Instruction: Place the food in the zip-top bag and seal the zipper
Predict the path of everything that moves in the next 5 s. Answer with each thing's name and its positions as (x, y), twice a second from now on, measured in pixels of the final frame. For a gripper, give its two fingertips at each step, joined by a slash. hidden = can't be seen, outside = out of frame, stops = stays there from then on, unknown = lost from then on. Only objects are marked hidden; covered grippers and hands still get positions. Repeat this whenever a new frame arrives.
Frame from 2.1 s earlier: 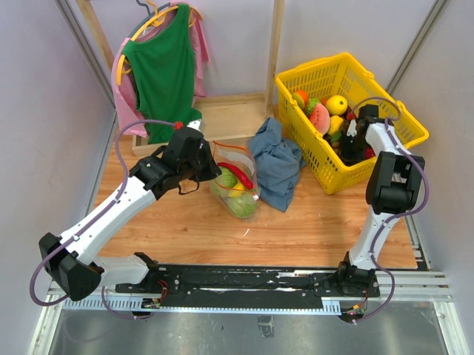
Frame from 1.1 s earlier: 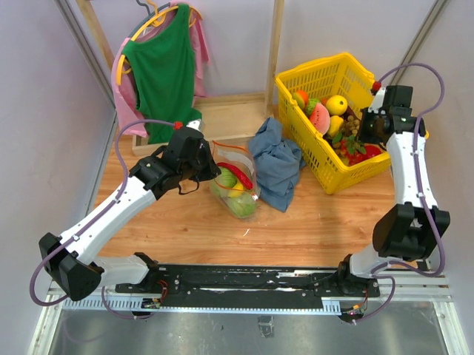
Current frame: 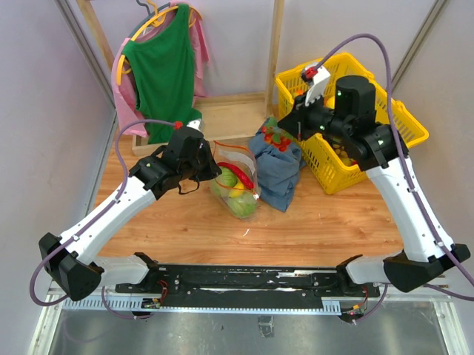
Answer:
bunch of small red fruits with leaves: (276, 136) (245, 169) (244, 177) (244, 180) stops
bunch of brown longans: (350, 140) (350, 140) (350, 140) (350, 140) (350, 140) (350, 140) (350, 140) (350, 140) (346, 136) (342, 130) (347, 147)
robot's right gripper: (279, 123)/(279, 123) (245, 156)/(245, 156) (238, 169)/(238, 168) (244, 164)/(258, 153) (310, 134)/(330, 130) (340, 132)/(362, 132) (346, 143)/(369, 145) (344, 162)/(370, 163) (341, 173)/(365, 174) (345, 169)/(361, 170) (347, 144)/(365, 145)

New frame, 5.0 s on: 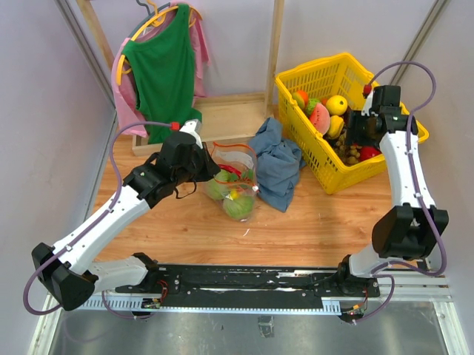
clear zip-top bag with orange zipper: (233, 182) (233, 182) (232, 182) (232, 183) (231, 184) (231, 185) (234, 188) (238, 191) (240, 193) stops
bunch of small red fruits with leaves: (241, 179) (241, 179) (240, 180) (238, 181) (238, 182) (238, 183) (240, 187) (243, 189) hidden hidden hidden
red-orange pepper: hidden hidden hidden (225, 160) (227, 165) (228, 168) (231, 172) (232, 176) hidden hidden hidden
green cabbage: (219, 186) (219, 186) (219, 186) (218, 187) (218, 188) (218, 189) (222, 193) (226, 197) (227, 200) stops
green cabbage: (238, 206) (238, 206) (238, 206) (238, 206) (238, 206) (239, 206) (244, 211) (251, 213) (254, 213) stops
small yellow fruit: (233, 195) (233, 195) (233, 195) (233, 195) (232, 196) (232, 197) (235, 201) (241, 205) (245, 206) stops
red chili pepper: (232, 171) (232, 171) hidden hidden hidden (235, 175) (237, 178) (238, 182) hidden hidden hidden
robot's left gripper: (219, 168)/(219, 168) (220, 168)/(220, 168) (220, 169)/(220, 169) (220, 170)/(220, 170) (220, 172)/(220, 172) (218, 173)/(218, 173) (217, 175)/(217, 175) (210, 178)/(213, 176) (220, 163)/(236, 168) (250, 184)/(258, 192) (251, 190)/(251, 190)
robot's right gripper: (347, 143)/(365, 144) (323, 134)/(342, 131) (254, 154)/(267, 142) (226, 177)/(236, 165) (224, 180)/(239, 161) (245, 197)/(261, 176) (247, 195)/(249, 192) (252, 185)/(253, 184) (257, 188)/(258, 186) (259, 191)/(260, 189) (260, 199)/(264, 187)

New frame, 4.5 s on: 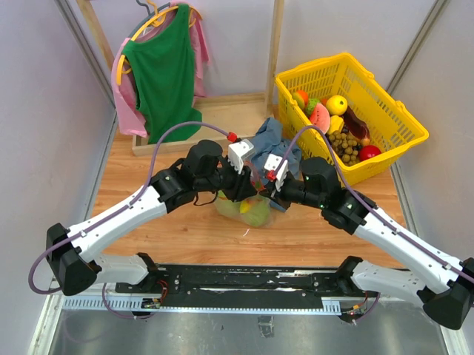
red-orange pepper: hidden (236, 180) (236, 180) hidden hidden hidden (229, 185) (227, 188) stops
robot's left gripper: (253, 187)/(257, 191) (251, 190)/(251, 190) (253, 191)/(253, 191) (254, 168)/(264, 186) (269, 184)/(269, 198) (270, 188)/(270, 195) (267, 190)/(267, 192) (261, 188)/(261, 190) (262, 192)/(263, 193) (262, 188)/(263, 192) (262, 188)/(262, 189)

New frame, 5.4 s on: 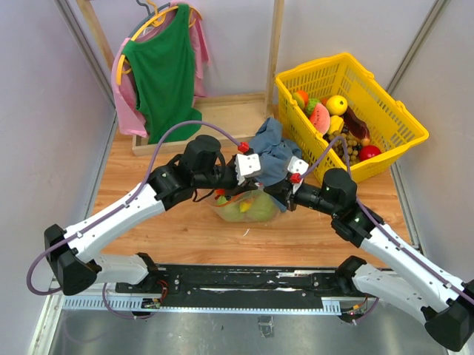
robot's right gripper: (264, 189)/(264, 188) (255, 196)/(257, 187) (254, 191)/(254, 190) (256, 189)/(256, 189) (260, 191)/(263, 185) (257, 197)/(258, 189) (254, 193)/(254, 192) (254, 193)/(254, 192) (256, 192)/(256, 191) (260, 188)/(260, 187) (259, 192)/(260, 185)

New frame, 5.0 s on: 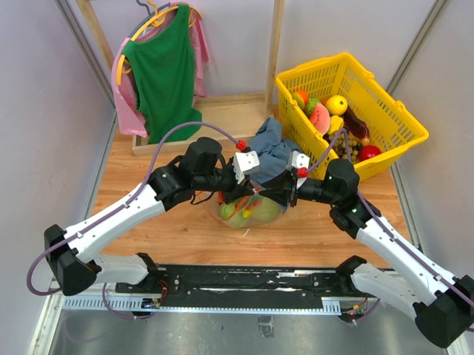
bunch of small red fruits with leaves: (250, 203) (250, 203) (250, 203) (250, 203) (250, 203) (249, 203) (248, 203) (247, 203) (242, 206) stops
robot's left gripper: (254, 191)/(254, 192) (254, 192)/(255, 193) (253, 189)/(253, 190) (253, 191)/(254, 192) (253, 191)/(253, 192) (249, 189)/(249, 190) (251, 191)/(251, 193) (248, 187)/(248, 189) (242, 192)/(242, 194) (244, 194)/(244, 195) (245, 195)/(245, 196)
robot's right gripper: (259, 192)/(261, 185) (258, 191)/(258, 190) (263, 185)/(264, 184) (258, 192)/(259, 185) (257, 189)/(257, 188) (266, 178)/(267, 178) (257, 190)/(258, 181) (260, 185)/(260, 184) (256, 194)/(258, 183) (246, 193)/(246, 189) (248, 196)/(248, 195)

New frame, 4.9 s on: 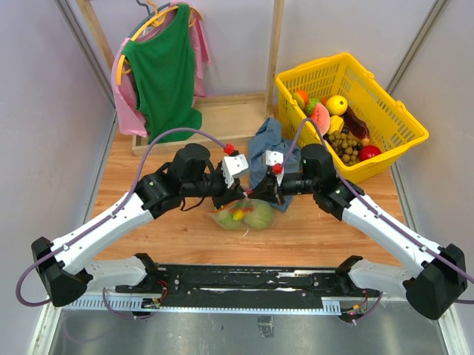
clear zip-top bag with orange zipper: (241, 209) (240, 207) (241, 207) (242, 208) (248, 203) (250, 197) (246, 195) (246, 200) (246, 204) (249, 206) (251, 199)
bunch of small red fruits with leaves: (242, 208) (244, 205) (242, 204) (241, 203) (248, 198) (250, 193) (245, 190) (247, 192) (248, 196) (253, 197) (256, 191)
red-orange pepper: hidden hidden hidden (222, 206) (228, 201) (230, 198) (226, 198) (228, 200) (230, 202) (235, 201) (232, 190)
green cabbage: (229, 215) (233, 215) (235, 219) (236, 221) (241, 217) (244, 214) (242, 213) (243, 215) (243, 216) (244, 215) (242, 209)
green cabbage: (258, 214) (262, 209) (261, 211) (260, 212) (265, 208) (267, 203) (263, 201) (263, 202) (263, 203) (267, 206) (268, 207)
small yellow fruit: (238, 214) (244, 211) (247, 211) (250, 210) (256, 205) (258, 200) (253, 196) (254, 198) (256, 201) (262, 203) (262, 197)
robot's left gripper: (245, 195)/(245, 196) (245, 189)/(245, 190) (243, 187)/(244, 189) (237, 189)/(238, 190) (233, 192)/(234, 193) (218, 192)/(219, 193) (215, 191)/(216, 191) (225, 192)/(226, 193) (228, 194)/(228, 194) (220, 193)/(221, 193) (208, 184)/(208, 184)
robot's right gripper: (248, 196)/(248, 195) (254, 190)/(254, 189) (262, 183)/(263, 182) (274, 178)/(274, 177) (286, 173)/(287, 172) (300, 168)/(301, 168) (274, 177)/(284, 165) (249, 187)/(249, 164) (244, 190)/(243, 186) (255, 188)/(255, 187) (251, 180)/(252, 179)

